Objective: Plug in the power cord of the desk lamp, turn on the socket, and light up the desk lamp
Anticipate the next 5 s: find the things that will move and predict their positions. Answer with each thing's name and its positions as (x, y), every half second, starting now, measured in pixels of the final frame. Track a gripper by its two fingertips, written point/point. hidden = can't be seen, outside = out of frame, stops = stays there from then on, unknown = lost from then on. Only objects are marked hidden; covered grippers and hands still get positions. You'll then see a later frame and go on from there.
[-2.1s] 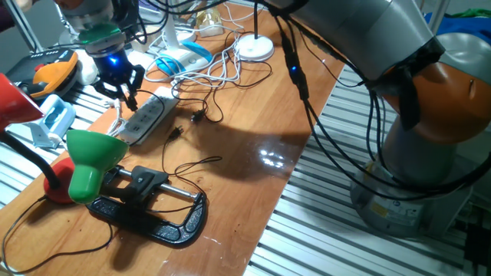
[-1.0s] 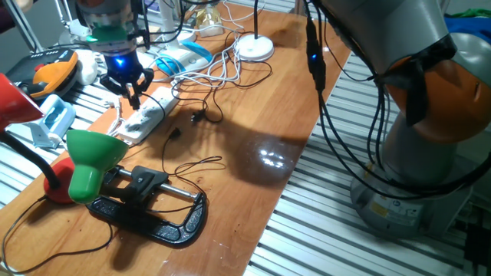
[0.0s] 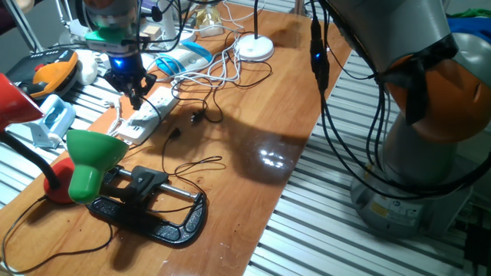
black power plug: (137, 102) (139, 101) (141, 103) (143, 106) (143, 109) (143, 110) stops
gripper: (134, 101)/(139, 102) (137, 100)/(141, 101) (139, 102)/(143, 103) (141, 106)/(144, 108) (141, 109)/(144, 110) stops

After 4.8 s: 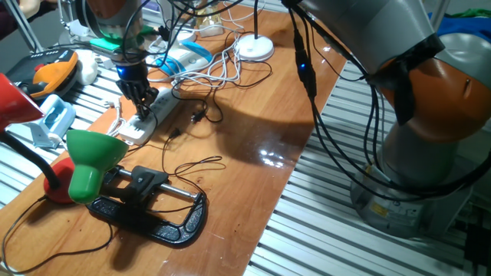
gripper: (141, 112)/(144, 113) (141, 112)/(144, 114) (142, 113)/(145, 115) (142, 115)/(146, 116) (142, 115)/(146, 116) (141, 114)/(148, 118) (140, 112)/(148, 115) (140, 107)/(148, 110) (138, 103)/(148, 105) (136, 97)/(144, 98) (138, 98)/(138, 98)

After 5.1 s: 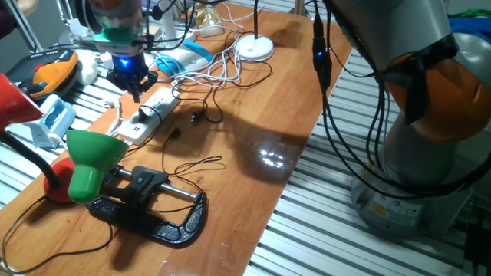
gripper: (137, 98)/(137, 98) (133, 98)/(133, 98) (132, 99)/(132, 99) (132, 99)/(132, 99) (131, 100)/(131, 100) (130, 101)/(130, 101) (131, 103)/(131, 103) (131, 105)/(131, 105) (132, 108)/(132, 108) (132, 109)/(132, 109) (134, 112)/(134, 112)

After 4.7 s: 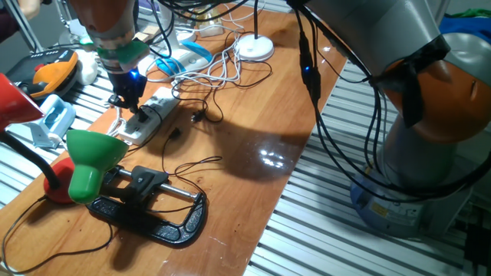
gripper: (133, 110)/(133, 110) (134, 113)/(134, 113) (134, 115)/(134, 115) (135, 115)/(135, 115) (136, 113)/(136, 113) (134, 109)/(134, 109) (129, 103)/(129, 103) (126, 92)/(126, 92) (131, 87)/(131, 87) (135, 85)/(135, 85) (136, 85)/(136, 85)

